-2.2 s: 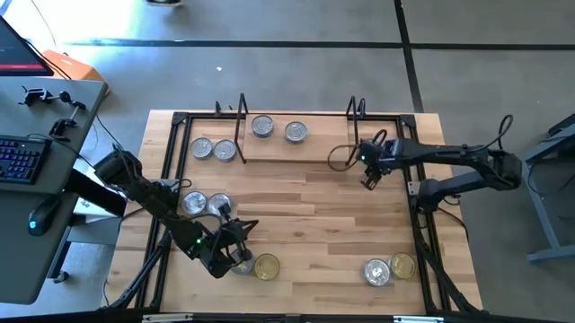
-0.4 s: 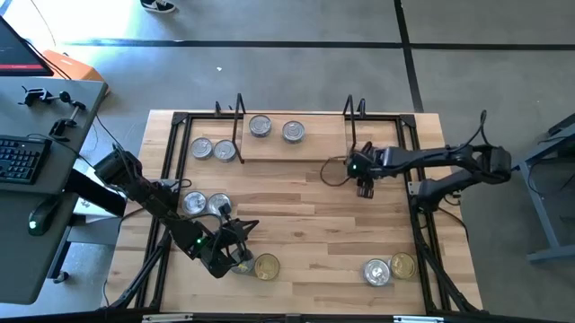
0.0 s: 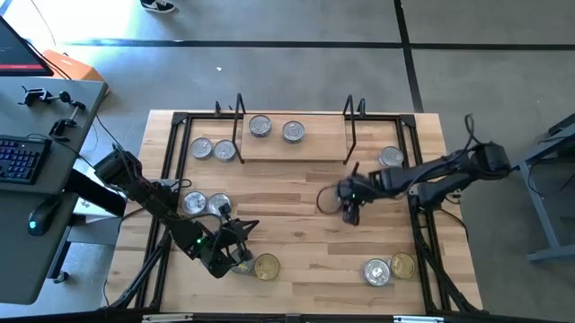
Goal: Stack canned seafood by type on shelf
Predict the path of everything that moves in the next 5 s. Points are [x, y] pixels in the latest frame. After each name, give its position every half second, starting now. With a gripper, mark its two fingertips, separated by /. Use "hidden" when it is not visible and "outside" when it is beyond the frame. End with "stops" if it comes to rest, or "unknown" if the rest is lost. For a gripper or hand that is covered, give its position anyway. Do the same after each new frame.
silver can: [344, 191] [314, 216] [313, 216] [314, 215] [312, 217] [311, 214] [309, 194] [308, 173] [308, 153] [318, 136] [325, 128]
robot's right gripper: [340, 211]/[341, 201] [311, 232]/[311, 221] [304, 229]/[306, 218] [305, 225]/[307, 218] [307, 225]/[308, 223] [309, 232]/[309, 232] [302, 233]/[302, 233] [300, 204]/[300, 204] [303, 160]/[303, 160] [314, 142]/[314, 142] [320, 137]/[320, 137]

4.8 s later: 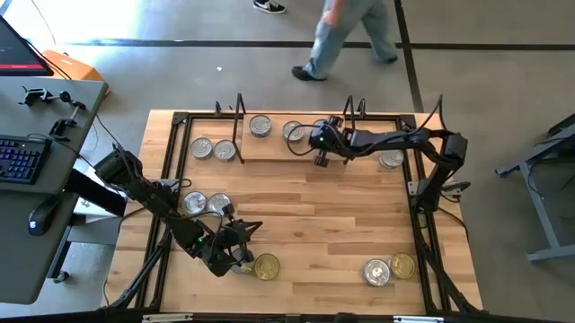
robot's left gripper: [262, 223]/[262, 223] [262, 223]/[262, 223] [262, 223]/[262, 223] [262, 223]/[262, 223] [263, 220]/[263, 220] [264, 222]/[264, 222] [264, 223]/[264, 223] [264, 223]/[264, 223] [272, 186]/[272, 186] [272, 126]/[272, 126] [265, 128]/[265, 128]
robot's right gripper: [319, 139]/[319, 139] [323, 135]/[323, 135] [322, 136]/[323, 134] [315, 138]/[318, 132] [292, 135]/[292, 134] [297, 131]/[297, 131] [298, 128]/[298, 128] [291, 127]/[291, 127] [303, 177]/[303, 177] [314, 198]/[314, 198] [313, 198]/[313, 198]

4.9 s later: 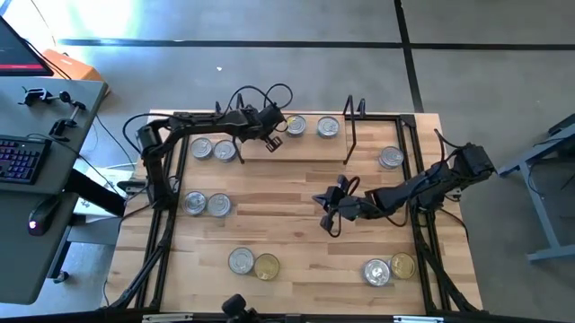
silver can with blue label: [218, 205] [218, 205] [218, 205] [218, 205] [218, 205] [218, 205] [218, 205] [218, 205] [220, 205] [224, 205] [231, 208]
robot's left gripper: [266, 127]/[266, 127] [262, 127]/[262, 127] [261, 125]/[261, 125] [275, 126]/[275, 126] [271, 193]/[271, 193] [246, 234]/[246, 234] [236, 224]/[236, 224] [241, 212]/[242, 214] [215, 203]/[220, 213] [212, 210]/[216, 218] [237, 223]/[238, 231]
robot's right gripper: [313, 198]/[313, 198] [313, 198]/[313, 198] [313, 196]/[313, 196] [318, 193]/[318, 193] [325, 203]/[325, 203] [311, 219]/[311, 219] [302, 231]/[302, 231] [297, 229]/[297, 229] stops

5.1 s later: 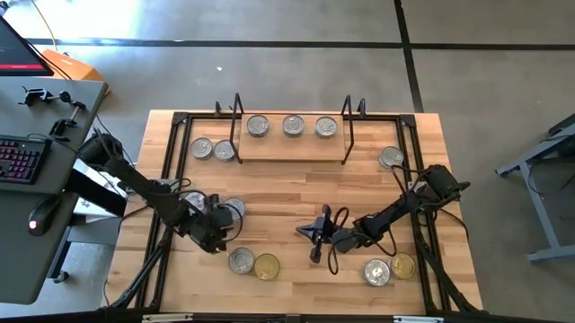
silver can with blue label: [376, 272] [376, 272] [376, 272] [376, 272] [376, 272] [376, 272] [376, 272] [376, 272] [375, 270] [346, 254] [317, 240]
robot's left gripper: [232, 219]/[233, 227] [206, 187]/[212, 192] [200, 172]/[204, 175] [202, 174]/[209, 180] [237, 202]/[242, 210] [239, 202]/[243, 211] [239, 198]/[244, 207] [240, 196]/[245, 205] [240, 196]/[245, 205] [245, 204]/[249, 213] [269, 236]/[269, 247]
robot's right gripper: [297, 229]/[297, 229] [296, 226]/[296, 226] [296, 226]/[296, 226] [303, 231]/[303, 231] [356, 248]/[357, 247] [368, 294]/[369, 285] [375, 289]/[375, 285] [368, 290]/[368, 279] [367, 281]/[368, 274] [347, 267]/[347, 267] [311, 252]/[311, 252]

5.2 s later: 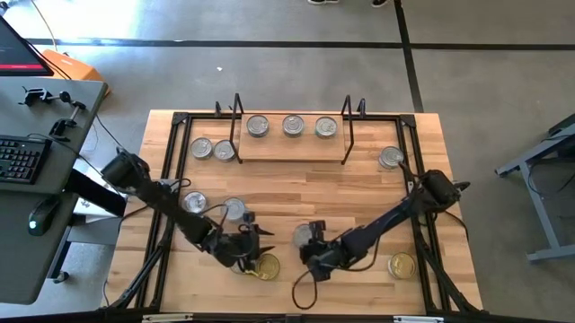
silver can with blue label: [305, 236] [304, 230] [299, 227] [292, 228] [285, 229] [284, 230] [282, 229] [272, 224] [267, 208] [266, 194] [269, 183]
robot's left gripper: [275, 235]/[275, 246] [289, 233]/[288, 243] [291, 233]/[289, 244] [291, 228]/[287, 240] [291, 220]/[289, 232] [290, 228]/[290, 234] [277, 226]/[278, 233] [268, 217]/[269, 225] [264, 205]/[265, 212] [259, 193]/[260, 200] [256, 188]/[258, 197]
robot's right gripper: [305, 248]/[305, 248] [305, 241]/[305, 241] [299, 239]/[299, 239] [297, 232]/[297, 232] [292, 228]/[292, 228] [290, 232]/[290, 231] [293, 245]/[292, 234] [288, 260]/[284, 248] [279, 231]/[277, 215] [266, 202]/[263, 185] [266, 196]/[265, 189]

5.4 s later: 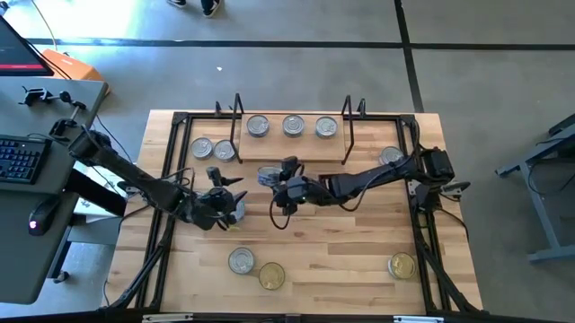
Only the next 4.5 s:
silver can with blue label: [270, 176] [259, 158] [256, 151] [256, 150] stops
robot's left gripper: [243, 179]/[247, 191] [230, 176]/[235, 188] [229, 177]/[234, 189] stops
robot's right gripper: [271, 182]/[270, 175] [258, 162]/[258, 156] [254, 161]/[254, 153] [255, 164]/[255, 150] [252, 159]/[254, 146] [260, 171]/[260, 167] [257, 154]/[257, 154] [260, 167]/[260, 167] [256, 155]/[256, 155] [259, 159]/[259, 159]

